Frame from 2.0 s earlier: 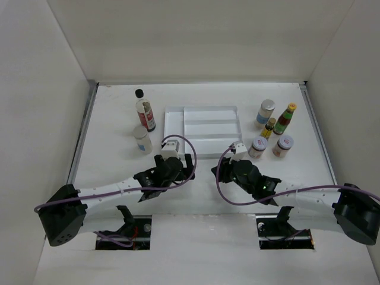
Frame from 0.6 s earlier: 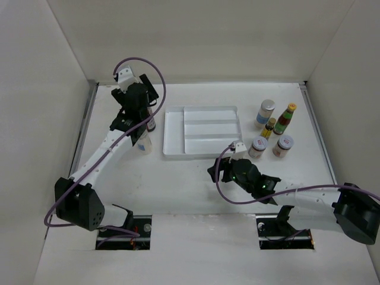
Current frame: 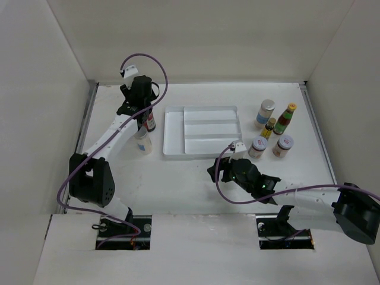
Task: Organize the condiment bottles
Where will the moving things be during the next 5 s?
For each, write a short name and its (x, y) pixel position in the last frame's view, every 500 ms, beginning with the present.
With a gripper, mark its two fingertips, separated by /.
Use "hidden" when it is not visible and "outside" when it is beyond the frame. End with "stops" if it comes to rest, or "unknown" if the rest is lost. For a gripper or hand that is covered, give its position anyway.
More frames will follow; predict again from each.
tall clear bottle with black cap: (145, 112) (145, 111) (148, 92) (170, 103) (174, 101) stops
robot's left gripper: (136, 97)/(146, 92) (135, 95)/(142, 93) (141, 75)/(149, 73) (163, 81)/(170, 80) (168, 82)/(175, 81) (169, 83)/(176, 82) (157, 82)/(178, 77) (133, 132)/(152, 126) (132, 137)/(146, 131) (152, 121)/(165, 118) (164, 114)/(176, 112)
robot's right gripper: (208, 169)/(222, 166) (208, 170)/(222, 166) (208, 170)/(222, 166) (207, 169)/(222, 165) (208, 168)/(222, 165) (208, 168)/(222, 164) (207, 168)/(223, 164) (212, 163)/(221, 161) stops

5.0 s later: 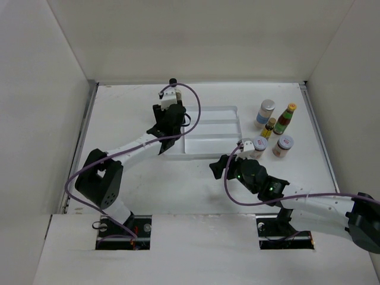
short jar with white lid: (258, 147) (258, 147) (258, 147) (258, 147) (251, 143) (222, 129) hidden (175, 143) stops
robot's left gripper: (164, 114)/(176, 112) (166, 114)/(180, 112) (161, 117)/(184, 113) (145, 144)/(164, 138) (138, 152)/(157, 144) (134, 152)/(151, 142) stops
robot's right gripper: (210, 164)/(225, 161) (210, 163)/(226, 160) (239, 134)/(248, 136) (256, 136)/(275, 144) (253, 143)/(266, 148) (199, 128)/(214, 127) (168, 142)/(181, 138) (166, 138)/(184, 133) (255, 110)/(271, 116) (266, 120)/(280, 126) (266, 121)/(275, 124)

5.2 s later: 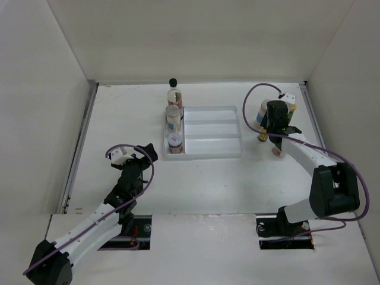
small yellow-label bottle: (266, 130) (240, 117) (202, 102) (196, 106) stops
blue-label shaker with silver lid: (265, 113) hidden (265, 113) (265, 113) (265, 113) (265, 113) (264, 113) (254, 110) (233, 106) (210, 106) (209, 106)
robot's right gripper: (268, 120)/(274, 122) (238, 106)/(245, 107) (196, 94)/(203, 93) (192, 101)/(198, 100) (194, 98)/(213, 98) (256, 98)/(275, 105) (260, 105)/(278, 110) (260, 104)/(273, 108) (213, 91)/(226, 92) (205, 102)/(218, 102) (208, 102)/(225, 103)

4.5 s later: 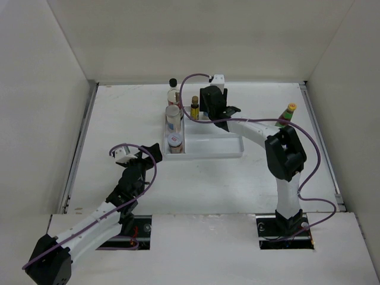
green-label sauce bottle with yellow cap: (284, 119) (284, 119) (284, 119) (284, 119) (271, 114) (243, 103) (229, 103) (224, 105) (224, 105) (224, 105) hidden
short jar with white lid: hidden hidden (283, 146) (283, 146) (283, 146) (283, 146) (283, 146) (283, 146) (283, 146) (273, 142) (229, 126)
robot's right gripper: (205, 102)/(218, 102) (208, 102)/(225, 103) (286, 85)/(305, 97) (287, 106)/(299, 113) (285, 107)/(292, 110) (241, 89)/(249, 91) (227, 94)/(234, 95) (225, 87)/(244, 91) (281, 127)/(298, 138) (280, 137)/(291, 145) (226, 115)/(240, 118)

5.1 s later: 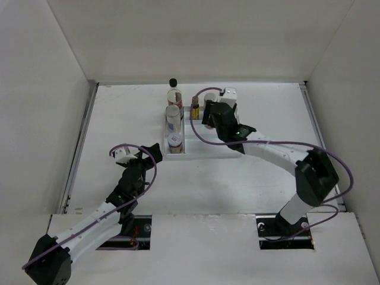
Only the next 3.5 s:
short jar with white lid: (211, 120) (204, 122) (196, 124) stops
robot's left gripper: (140, 151)/(157, 143) (140, 151)/(157, 143) (140, 151)/(157, 143) (139, 151)/(155, 143) (139, 151)/(155, 143) (139, 153)/(156, 144) (134, 155)/(152, 145) (131, 158)/(149, 147)
robot's right gripper: (207, 112)/(221, 113) (190, 119)/(203, 118) (188, 116)/(201, 116) (188, 115)/(202, 115) (189, 119)/(203, 119) (202, 109)/(223, 111) (260, 122)/(277, 132) (262, 126)/(277, 137)

